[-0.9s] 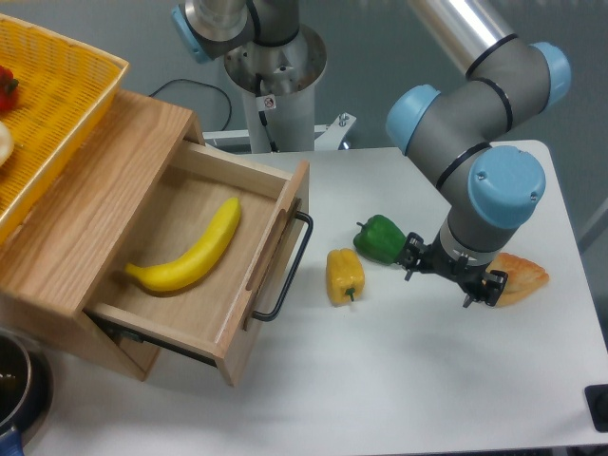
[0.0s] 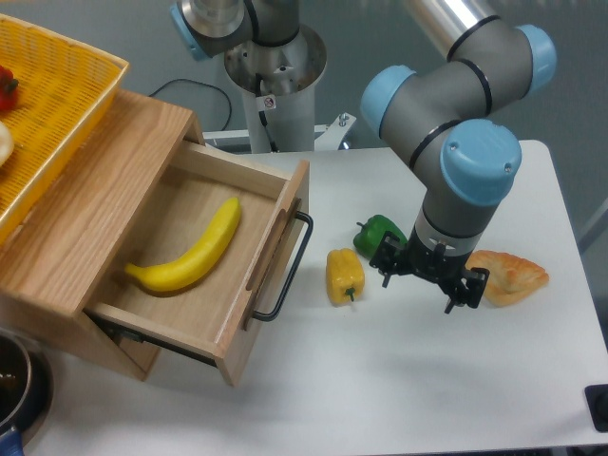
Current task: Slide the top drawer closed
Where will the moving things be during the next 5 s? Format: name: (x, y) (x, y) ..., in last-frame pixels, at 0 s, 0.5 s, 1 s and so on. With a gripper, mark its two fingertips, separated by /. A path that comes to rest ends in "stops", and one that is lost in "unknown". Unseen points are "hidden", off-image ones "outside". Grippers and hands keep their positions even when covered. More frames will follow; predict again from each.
wooden drawer with black handle: (201, 256) (201, 256) (201, 256) (201, 256) (201, 256) (201, 256) (193, 253) (180, 249) (168, 246) (155, 241) (141, 236)
yellow banana: (193, 253) (193, 253) (193, 253) (193, 253) (193, 253) (193, 253) (185, 250) (173, 246) (162, 243) (151, 238) (137, 234)
gripper: (445, 308)/(389, 285) (433, 299)/(372, 281) (398, 300)/(381, 295) (375, 293)/(365, 290) (334, 286)/(325, 282) (308, 286)/(299, 282) (292, 288)/(283, 284) (276, 291)/(266, 287) (262, 293)/(252, 289) (244, 295)/(234, 291) (227, 293)/(218, 289)

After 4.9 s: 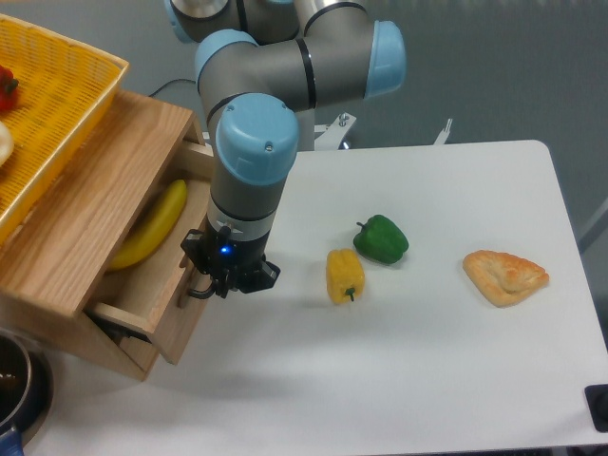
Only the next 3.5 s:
wooden drawer with black handle: (143, 237) (128, 232) (117, 228) (106, 224) (100, 222) (94, 220) stops
yellow banana: (139, 235) (126, 230) hidden hidden hidden hidden hidden hidden
gripper: (231, 294)/(221, 289) (212, 290)/(203, 286) (197, 281)/(188, 277) (187, 278)/(178, 274) (181, 276)/(173, 271) (170, 274)/(161, 269) (177, 277)/(168, 272) (328, 305)/(305, 295)

